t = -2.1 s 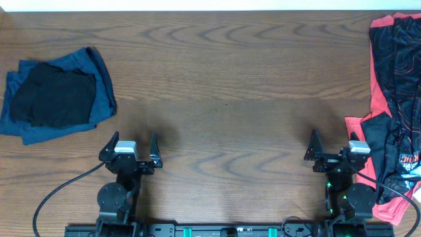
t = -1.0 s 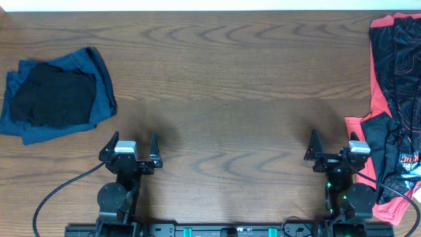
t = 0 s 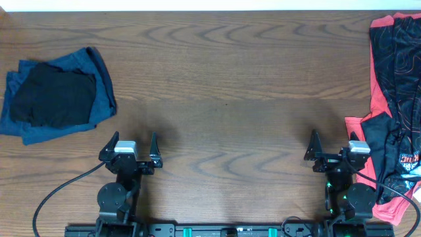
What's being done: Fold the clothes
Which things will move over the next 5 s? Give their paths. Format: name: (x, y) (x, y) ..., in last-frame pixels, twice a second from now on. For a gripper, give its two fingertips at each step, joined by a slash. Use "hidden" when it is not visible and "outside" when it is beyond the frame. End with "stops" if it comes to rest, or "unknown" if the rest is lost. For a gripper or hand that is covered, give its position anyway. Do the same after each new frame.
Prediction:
robot's left gripper: (119, 132)/(154, 134) (123, 142)/(156, 142) (124, 133)/(157, 132) (126, 137)/(158, 134) stops
robot's right gripper: (315, 130)/(351, 133) (320, 134)/(355, 141) (313, 122)/(347, 128) (359, 124)/(387, 139) (367, 129)/(387, 142) (365, 127)/(384, 140) (364, 126)/(383, 139) (367, 127)/(383, 139) (363, 126)/(380, 139) (363, 125)/(381, 139) (369, 126)/(381, 136)

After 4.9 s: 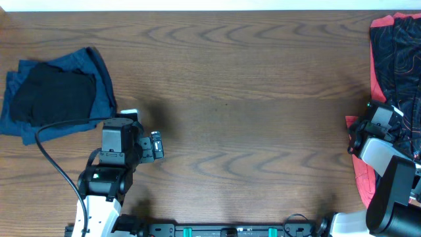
dark patterned jersey: (397, 107) (397, 107) (397, 100) (372, 92) (345, 86) (342, 89) (342, 89) (342, 89) (342, 89) (338, 86) (328, 80)
coral red shirt: (391, 121) (391, 121) (391, 121) (391, 118) (387, 115) stops
robot's left gripper: (126, 137)/(158, 134) (126, 137)/(158, 134) (126, 135)/(158, 133) (126, 135)/(158, 132) (126, 134)/(158, 132) (127, 130)/(158, 127) (161, 115)/(188, 114) (203, 118)/(227, 118) (216, 111)/(237, 113) (225, 109)/(226, 109) (186, 77)/(186, 77)
robot's right gripper: (367, 125)/(382, 136) (375, 132)/(375, 132) (383, 91)/(383, 91) (276, 96)/(276, 96) (224, 94)/(224, 94) (229, 69)/(262, 62) (309, 87)/(347, 90) (317, 97)/(356, 101) (316, 102)/(354, 106) stops

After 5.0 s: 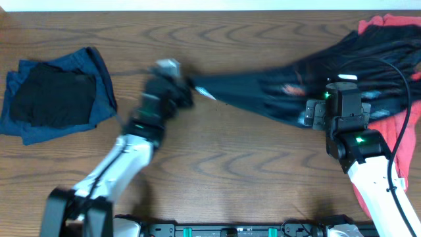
dark patterned jersey: (328, 80) (282, 71) (280, 71) (280, 71) (280, 71) (280, 72) (274, 80) (257, 85) stops
coral red shirt: (385, 115) (374, 110) stops
robot's left gripper: (186, 77)/(186, 77) (132, 76)/(157, 67) (206, 99)/(231, 100) (227, 104)/(248, 102) (234, 99)/(245, 96) (238, 103)/(238, 103) (164, 84)/(166, 83) (140, 107)/(165, 96) (200, 133)/(226, 128) (226, 136)/(245, 131) (228, 132)/(235, 130)

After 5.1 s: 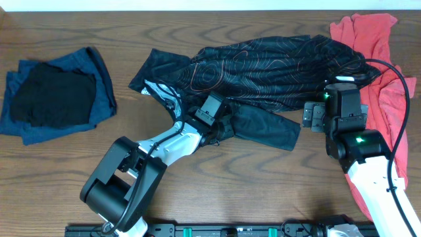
dark patterned jersey: (254, 86) (251, 89) (243, 96) (233, 99) (232, 99) (232, 99) (232, 99) (234, 100) (237, 103) stops
robot's left gripper: (228, 131)/(234, 130) (225, 129)/(226, 129) (178, 142)/(178, 142) (146, 136)/(147, 136) (147, 136)/(147, 136) (147, 135)/(148, 134) (147, 135)/(148, 134) (147, 135)/(147, 135) (132, 137)/(132, 136) (140, 150)/(152, 146) (150, 163)/(165, 157)
robot's right gripper: (313, 106)/(351, 109) (313, 106)/(350, 109) (312, 113)/(349, 118) (315, 121)/(350, 129) (321, 118)/(339, 124) (329, 116)/(343, 124) (330, 116)/(339, 122) (338, 118)/(338, 118) (351, 127)/(351, 127) (355, 127)/(355, 127) (354, 127)/(354, 127)

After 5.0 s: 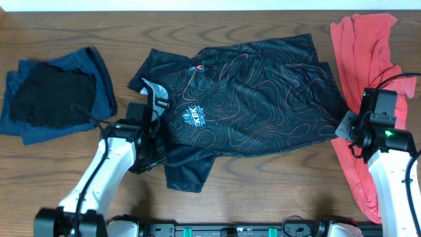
dark patterned jersey: (238, 104) (238, 105) (238, 109) (237, 114) (237, 117) (235, 117) (232, 110) stops
robot's left gripper: (151, 162)/(166, 156) (164, 157)/(165, 156) (156, 153)/(156, 153) (143, 156)/(144, 156) (138, 164)/(139, 164) (128, 167)/(129, 166) (133, 144)/(134, 144) (137, 128)/(138, 128) (141, 123)/(141, 123) (146, 115)/(146, 115) (142, 118)/(151, 113)
robot's right gripper: (354, 127)/(354, 127) (354, 127)/(354, 127) (354, 129)/(354, 129) (359, 141)/(359, 141) (362, 148)/(362, 148) (370, 154)/(370, 154) (359, 131)/(359, 131) (342, 118)/(342, 118) (330, 116)/(330, 116) (331, 107)/(333, 108) (327, 111)/(337, 115)

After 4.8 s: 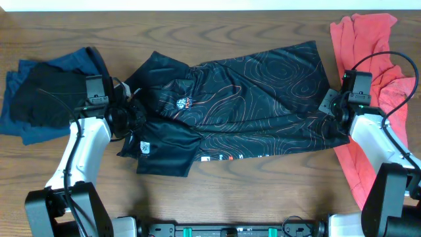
robot's left gripper: (146, 116)/(147, 115) (142, 118)/(153, 112) (181, 139)/(193, 139) (189, 153)/(202, 156) (192, 150)/(193, 150) (190, 111)/(190, 112) (191, 113)/(191, 113) (192, 99)/(198, 100) (183, 123)/(191, 124) (179, 133)/(188, 134) (180, 133)/(188, 134)
robot's right gripper: (329, 100)/(338, 104) (332, 126)/(341, 130) (332, 133)/(341, 137) (331, 133)/(341, 138) (331, 133)/(341, 138) (331, 133)/(341, 138) (331, 129)/(341, 133) (329, 128)/(340, 132) (329, 119)/(340, 124) (326, 113)/(337, 118) (325, 115)/(335, 119)

